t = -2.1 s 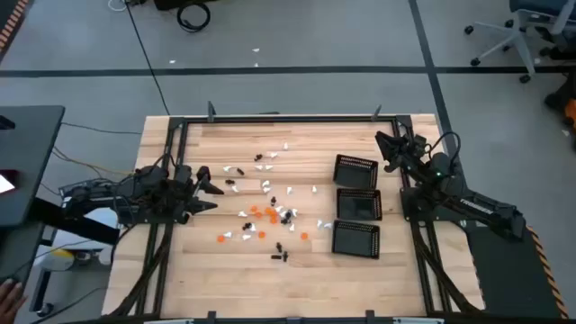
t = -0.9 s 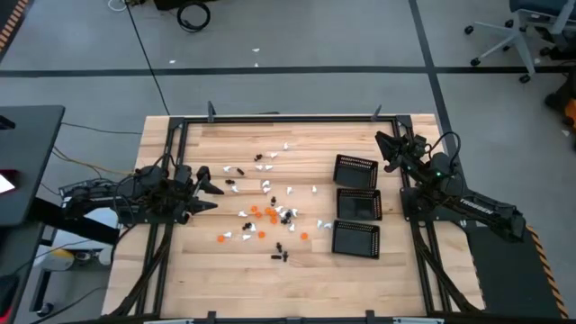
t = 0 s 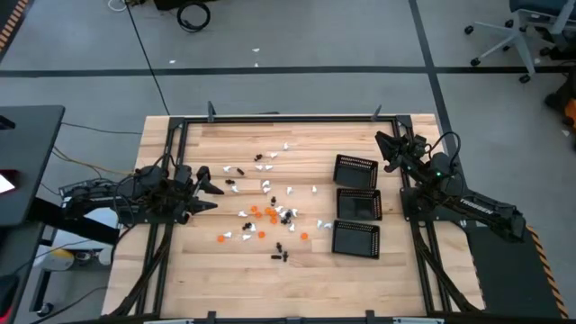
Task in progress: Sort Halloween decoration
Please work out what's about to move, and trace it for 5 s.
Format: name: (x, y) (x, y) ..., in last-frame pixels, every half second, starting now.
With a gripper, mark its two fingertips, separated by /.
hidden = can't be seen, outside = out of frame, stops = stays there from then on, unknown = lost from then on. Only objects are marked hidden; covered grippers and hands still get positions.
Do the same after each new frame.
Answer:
robot's left gripper: (224, 194)/(217, 206) (224, 194)/(217, 206) (224, 194)/(217, 206) (224, 194)/(217, 206) (225, 186)/(220, 199) (214, 170)/(207, 182) (210, 155)/(205, 164) (207, 146)/(205, 153) (205, 143)/(202, 148) (216, 146)/(218, 151) (232, 163)/(235, 170)
robot's right gripper: (375, 134)/(377, 131) (375, 134)/(377, 131) (376, 133)/(378, 130) (383, 127)/(385, 125) (386, 126)/(384, 126) (376, 130)/(374, 131) (356, 123)/(356, 123) (313, 122)/(314, 121) (286, 133)/(289, 130) (271, 152)/(274, 147) (273, 157)/(275, 151)

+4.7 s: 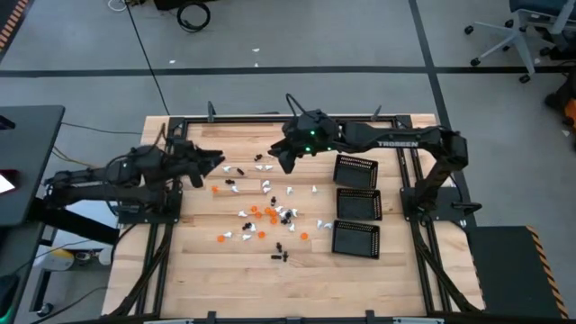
robot's left gripper: (224, 152)/(227, 158) (234, 170)/(238, 176) (229, 178)/(234, 185) (234, 185)/(237, 194) (238, 194)/(241, 203) (242, 188)/(245, 195) stops
robot's right gripper: (269, 153)/(271, 148) (273, 161)/(275, 154) (283, 183)/(285, 175) (287, 194)/(291, 182) (278, 190)/(283, 178) (283, 194)/(285, 181) (287, 193)/(288, 181) (287, 196)/(287, 187) (290, 195)/(289, 190) (289, 193)/(289, 189) (289, 186)/(289, 182)

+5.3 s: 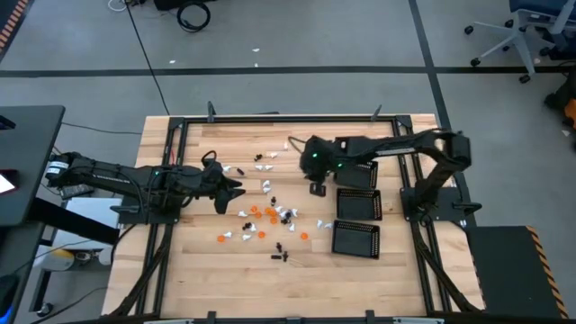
robot's right gripper: (306, 178)/(306, 174) (341, 173)/(343, 170) (346, 173)/(349, 170) (329, 171)/(332, 165) (302, 188)/(305, 179) (312, 195)/(316, 184) (315, 195)/(318, 188) (312, 192)/(313, 188) (311, 189)/(312, 186) (312, 183)/(312, 181) (335, 168)/(336, 165)

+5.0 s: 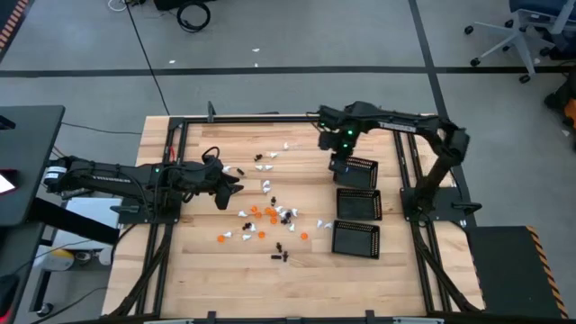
robot's left gripper: (240, 179)/(244, 187) (240, 179)/(244, 187) (240, 179)/(244, 187) (240, 179)/(244, 187) (240, 179)/(244, 187) (238, 186)/(241, 194) (236, 191)/(239, 199) stops
robot's right gripper: (335, 168)/(336, 165) (344, 171)/(345, 169) (345, 175)/(347, 171) (342, 170)/(344, 166) (316, 181)/(317, 175) (296, 218)/(296, 206) (298, 245)/(295, 232) (305, 242)/(303, 231) (304, 240)/(302, 232) (303, 238)/(302, 233) (305, 219)/(305, 214)

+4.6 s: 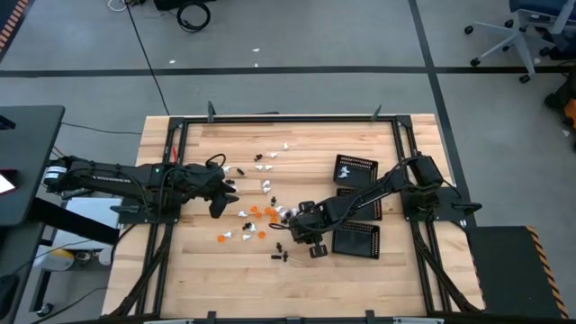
robot's right gripper: (304, 237)/(303, 232) (310, 214)/(309, 209) (343, 203)/(343, 198) (345, 207)/(346, 201) (346, 207)/(348, 198) (308, 208)/(309, 198) (295, 218)/(296, 204) (293, 218)/(293, 207) (294, 217)/(294, 211) (297, 215)/(296, 210) (299, 210)/(299, 205)

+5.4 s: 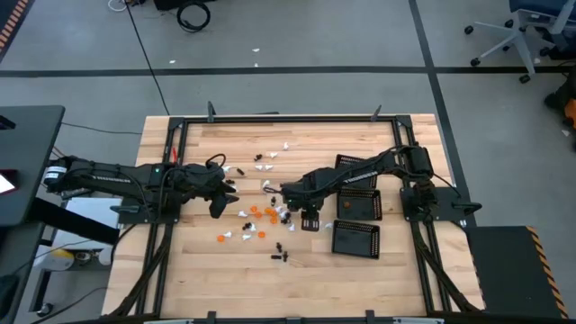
robot's right gripper: (307, 217)/(308, 208) (305, 215)/(308, 204) (304, 215)/(307, 204) (305, 215)/(308, 205) (303, 215)/(305, 211) (303, 216)/(304, 212) (302, 211)/(303, 207) (314, 180)/(315, 176) (341, 168)/(342, 165) (348, 175)/(350, 173) (347, 175)/(350, 171)

